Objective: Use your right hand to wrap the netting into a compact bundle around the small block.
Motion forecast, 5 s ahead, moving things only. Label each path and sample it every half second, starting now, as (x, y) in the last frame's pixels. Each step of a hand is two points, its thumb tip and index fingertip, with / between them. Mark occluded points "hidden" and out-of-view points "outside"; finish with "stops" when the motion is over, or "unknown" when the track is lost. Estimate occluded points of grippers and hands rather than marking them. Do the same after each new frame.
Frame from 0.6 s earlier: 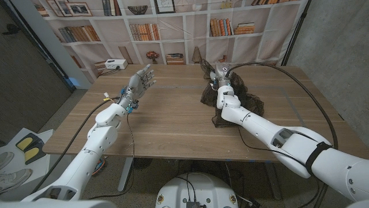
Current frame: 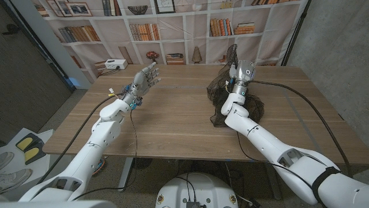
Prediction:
black mesh netting: (234, 99) (236, 100) (237, 101) (236, 105) (235, 107) (239, 110) (243, 111) (245, 112) stops
left robot hand: (155, 62)/(158, 68) (158, 61)/(161, 67) (160, 61)/(163, 66) (163, 60)/(166, 66) (165, 60)/(168, 66) (166, 59)/(168, 65) (166, 59)/(169, 65) (165, 60)/(168, 65) (164, 61)/(167, 67) stops
right robot hand: (234, 65)/(238, 64) (246, 70)/(252, 70) (252, 75)/(259, 76) (241, 85)/(247, 83) (241, 96)/(247, 93) (250, 105)/(257, 99) (250, 108)/(267, 91) (255, 109)/(273, 90) (262, 96)/(284, 76) (272, 90)/(296, 64) (276, 81)/(290, 65)

